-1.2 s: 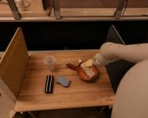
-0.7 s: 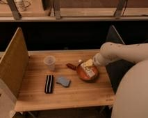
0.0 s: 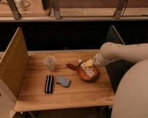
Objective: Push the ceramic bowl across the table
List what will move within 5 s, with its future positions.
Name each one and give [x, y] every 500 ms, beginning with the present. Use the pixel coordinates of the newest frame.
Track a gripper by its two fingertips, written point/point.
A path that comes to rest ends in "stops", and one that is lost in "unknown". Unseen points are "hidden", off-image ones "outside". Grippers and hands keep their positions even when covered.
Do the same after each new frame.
brown ceramic bowl: [88, 72] [88, 72] [88, 72] [88, 72] hidden hidden hidden hidden hidden [81, 70] [80, 70]
white capped tube: [87, 69] [87, 69] [87, 69] [87, 69] hidden hidden hidden hidden hidden [80, 68] [80, 67]
red-brown snack bar: [72, 67] [72, 67] [72, 67] [72, 67] [72, 67] [72, 67] [72, 67] [72, 67] [70, 66] [67, 65] [66, 65]
robot's right gripper: [85, 66]/[100, 65] [87, 66]/[98, 65] [91, 66]/[94, 65] [97, 64]/[98, 64] [102, 62]/[103, 61] [104, 64]/[105, 64] [105, 71]/[106, 71] [102, 73]/[103, 73] [97, 72]/[98, 72] [90, 67]/[91, 67] [90, 67]/[91, 67]

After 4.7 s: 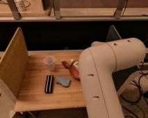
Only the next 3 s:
brown ceramic bowl: [80, 70] [80, 70] [80, 70] hidden hidden hidden [69, 71]
white capped tube: [80, 67] [80, 67] [80, 67] hidden hidden hidden [69, 69]
robot's right gripper: [89, 67]/[90, 67] [93, 65]/[94, 65] [100, 61]/[101, 61] [92, 66]/[93, 66] [88, 68]/[89, 68] [83, 68]/[83, 67] [79, 66]/[80, 66]

